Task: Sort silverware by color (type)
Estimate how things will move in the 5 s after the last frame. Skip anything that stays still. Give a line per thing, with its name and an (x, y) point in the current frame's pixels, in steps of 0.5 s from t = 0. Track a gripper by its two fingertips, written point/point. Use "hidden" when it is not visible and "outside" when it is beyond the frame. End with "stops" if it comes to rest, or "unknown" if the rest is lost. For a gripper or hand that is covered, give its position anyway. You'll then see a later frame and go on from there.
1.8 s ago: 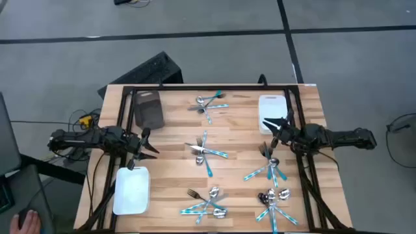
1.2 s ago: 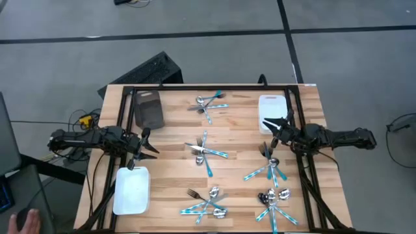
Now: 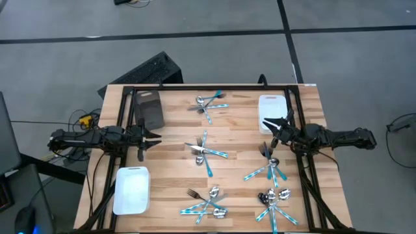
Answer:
robot's left gripper: (162, 138)/(162, 142) (161, 138)/(162, 141) (162, 136)/(162, 140) (163, 138)/(163, 141) (162, 131)/(163, 135) (161, 128)/(162, 132) (161, 129)/(163, 133) (161, 127)/(162, 130) (158, 120)/(160, 124) stops
robot's right gripper: (262, 122)/(264, 119) (262, 122)/(264, 119) (263, 121)/(264, 118) (263, 120)/(265, 117) (263, 120)/(265, 117) (263, 121)/(265, 117) (261, 129)/(261, 127) (261, 125)/(262, 123) (256, 137)/(258, 135) (260, 167)/(260, 163) (263, 173)/(263, 168)

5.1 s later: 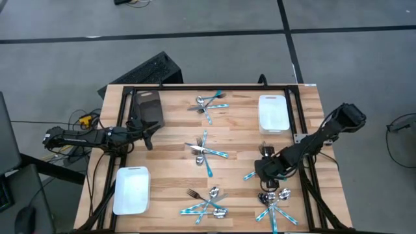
spoon with blue patterned handle: (263, 169) (261, 168) (256, 151) (266, 117) (269, 107) (269, 112) stops
robot's left gripper: (158, 123)/(160, 126) (159, 123)/(160, 126) (159, 123)/(160, 126) (159, 124)/(161, 127) (160, 127)/(162, 129) (163, 133)/(165, 136) (172, 133)/(173, 136) (183, 130)/(184, 134) (194, 120)/(197, 127) (200, 111)/(201, 117) (199, 111)/(199, 115)
robot's right gripper: (263, 173)/(262, 167) (262, 170)/(262, 167) (247, 150)/(248, 149) (266, 105)/(268, 104) (273, 109)/(277, 107) (258, 114)/(264, 110) (241, 133)/(245, 128) (235, 138)/(240, 133) (243, 141)/(247, 135) (248, 145)/(252, 139) (248, 146)/(252, 140)

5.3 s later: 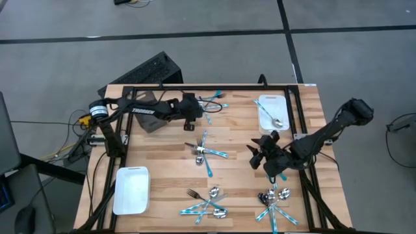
knife with blue patterned handle: (208, 107) (208, 107) (208, 107) (208, 107) (208, 108) (209, 108) (213, 111) (218, 111) (200, 101) (193, 119) (187, 125)
spoon with blue patterned handle: (204, 109) (204, 109) (204, 109) (204, 109) (204, 109) (204, 109) (206, 105) (210, 100) stops
robot's left gripper: (198, 110)/(198, 114) (190, 109)/(191, 114) (178, 124)/(180, 127) (179, 124)/(181, 127) (179, 123)/(181, 126) (181, 122)/(182, 125) (181, 122)/(182, 126) (182, 121)/(184, 125) (187, 117)/(189, 121) (195, 122)/(196, 130) (200, 129)/(200, 131)
robot's right gripper: (246, 144)/(251, 138) (230, 120)/(234, 114) (220, 110)/(224, 104) (222, 111)/(224, 105) (223, 110)/(225, 104) (224, 111)/(225, 105) (229, 115)/(229, 114) (237, 119)/(238, 117) (213, 115)/(214, 113) (199, 136)/(199, 134) (198, 139)/(199, 136)

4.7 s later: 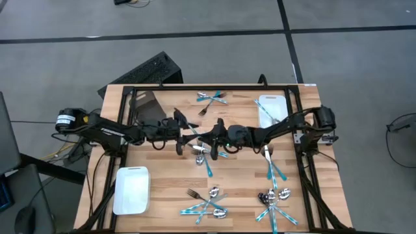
dark gray plastic container: (148, 112) (148, 112) (148, 112) (148, 112) (148, 112) (148, 112) (148, 112) (142, 121) (151, 127) stops
knife with blue patterned handle: (192, 129) (184, 122) (160, 112) (148, 105) (149, 104) (151, 104) (151, 105) (147, 118) (157, 125) stops
robot's left gripper: (199, 126)/(200, 134) (200, 130)/(200, 131) (164, 106)/(164, 107) (152, 110)/(154, 110) (156, 114)/(161, 117) (162, 121)/(165, 125) (165, 117)/(167, 119) (159, 131)/(159, 131) (165, 141)/(165, 141) (166, 140)/(166, 142) (158, 120)/(163, 124)
robot's right gripper: (198, 139)/(199, 136) (199, 139)/(200, 136) (199, 140)/(201, 135) (201, 141)/(203, 137) (205, 146)/(207, 142) (205, 143)/(207, 139) (205, 149)/(206, 144) stops

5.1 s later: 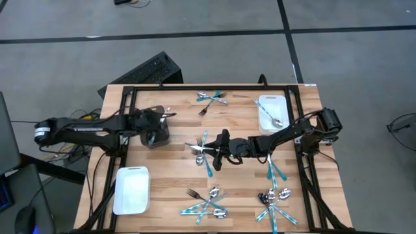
dark gray plastic container: (153, 127) (153, 127) (154, 125) (154, 125) (154, 125) (154, 125) (154, 125) (154, 125) (152, 122) (146, 114) (144, 111)
knife with blue patterned handle: (159, 125) (159, 125) (160, 123) (154, 119) (148, 116) (149, 118) (150, 120) (150, 120) (149, 117) (145, 110) (143, 107)
robot's left gripper: (156, 121)/(161, 125) (156, 126)/(161, 130) (160, 127)/(161, 128) (154, 116)/(155, 116) (148, 117)/(149, 117) (148, 118)/(150, 118) (150, 117)/(158, 118) (178, 140)/(182, 147) (160, 136)/(166, 142) (152, 126)/(159, 131) (148, 124)/(155, 129)
robot's right gripper: (202, 150)/(204, 146) (203, 153)/(204, 148) (204, 155)/(205, 151) (204, 155)/(206, 151) (205, 157)/(206, 153) (205, 157)/(206, 152) (205, 157)/(206, 153) (205, 154)/(206, 150) (205, 155)/(206, 151) (206, 156)/(208, 151) (214, 152)/(215, 147)

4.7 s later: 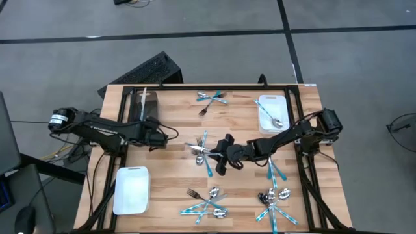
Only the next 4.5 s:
robot's left gripper: (149, 126)/(156, 130) (146, 122)/(153, 127) (155, 121)/(163, 127) (168, 123)/(174, 129) (183, 142)/(189, 149) (179, 133)/(184, 142) (169, 126)/(176, 131) (179, 129)/(184, 136) (179, 111)/(185, 118) (175, 98)/(181, 104)
robot's right gripper: (208, 156)/(210, 152) (223, 145)/(226, 140) (234, 141)/(236, 137) (227, 138)/(230, 134) (228, 155)/(230, 151) (210, 159)/(211, 154) (236, 150)/(239, 146) (222, 160)/(224, 157) (207, 148)/(208, 144) (219, 119)/(221, 115)

